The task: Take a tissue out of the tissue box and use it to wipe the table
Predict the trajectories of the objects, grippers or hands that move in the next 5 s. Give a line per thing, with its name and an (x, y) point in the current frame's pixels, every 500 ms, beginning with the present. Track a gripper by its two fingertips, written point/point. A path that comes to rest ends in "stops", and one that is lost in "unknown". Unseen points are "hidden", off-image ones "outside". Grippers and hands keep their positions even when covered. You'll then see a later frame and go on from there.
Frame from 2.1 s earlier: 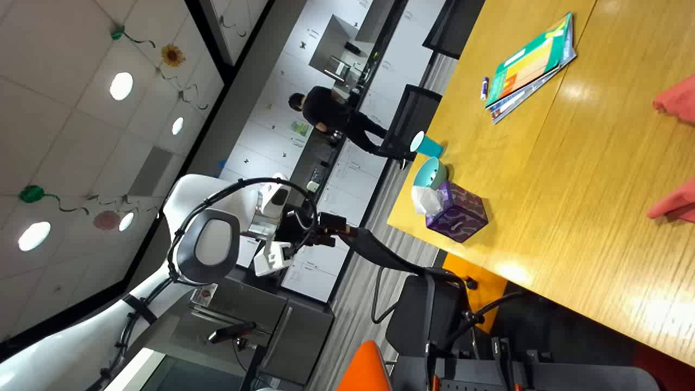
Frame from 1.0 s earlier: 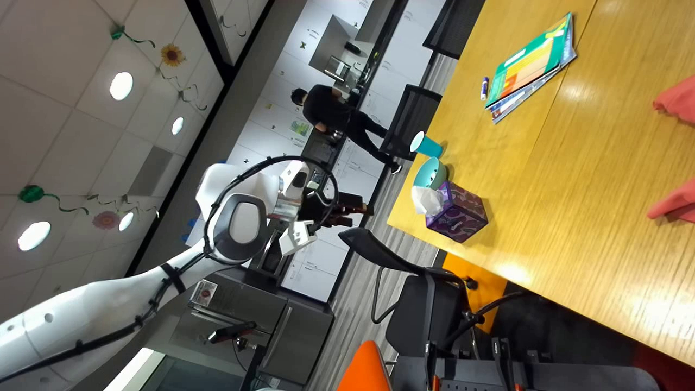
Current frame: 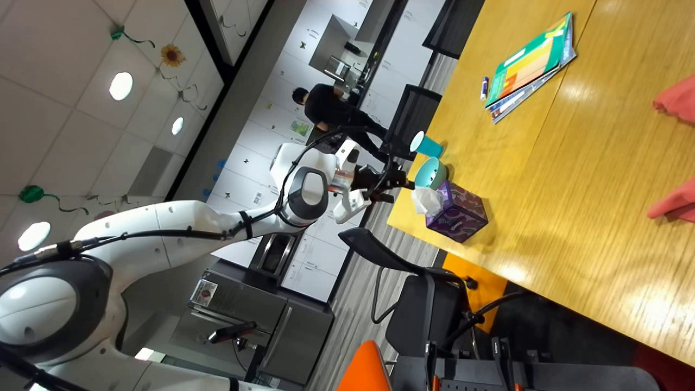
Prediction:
white tissue: (427, 201) (427, 201) (428, 201) (428, 201) (414, 191) (384, 162) (422, 157) (454, 173) (483, 195) (513, 218) (520, 219)
gripper: (413, 186)/(394, 200) (423, 186)/(404, 199) (427, 189)/(417, 195) (422, 191)/(422, 191) (395, 179)/(395, 179) (360, 153)/(360, 153) (382, 141)/(382, 142) (433, 171)/(433, 171) (465, 197)/(465, 197) (489, 197)/(489, 197) (496, 199)/(496, 199)

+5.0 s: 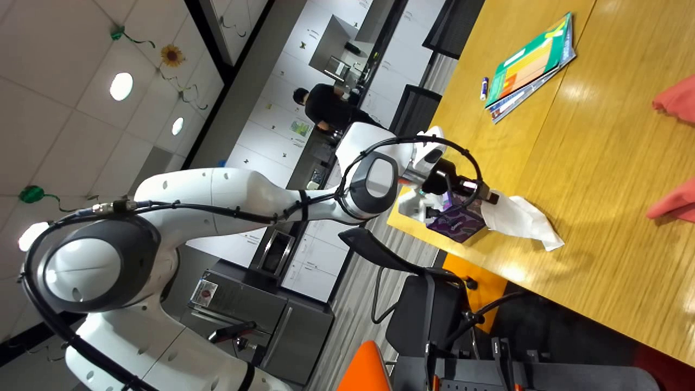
white tissue: (520, 219) (533, 212) (534, 215) (528, 217) (519, 217) (547, 204) (598, 183) (574, 191) (533, 207) (539, 205) (595, 179)
gripper: (496, 199)/(496, 199) (517, 197)/(517, 197) (535, 195)/(534, 195) (534, 193)/(534, 193) (519, 200)/(518, 200) (548, 181)/(547, 181) (611, 160)/(610, 160) (598, 168)/(598, 168) (539, 193)/(538, 193) (541, 191)/(541, 191) (609, 156)/(608, 156)

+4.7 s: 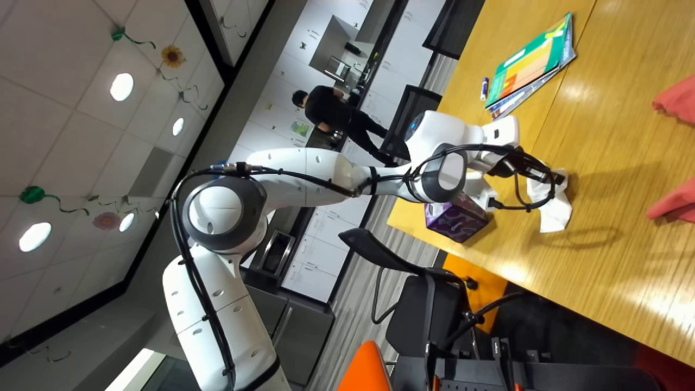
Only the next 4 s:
white tissue: (551, 200) (617, 168) (584, 178) (539, 192) (532, 190) (520, 187) (553, 165) (588, 145) (583, 157)
gripper: (561, 180)/(561, 180) (629, 151)/(628, 150) (596, 161)/(595, 161) (539, 178)/(539, 178) (532, 176)/(532, 176) (504, 173)/(504, 173) (510, 139)/(509, 139) (552, 119)/(552, 118) (545, 134)/(534, 121)

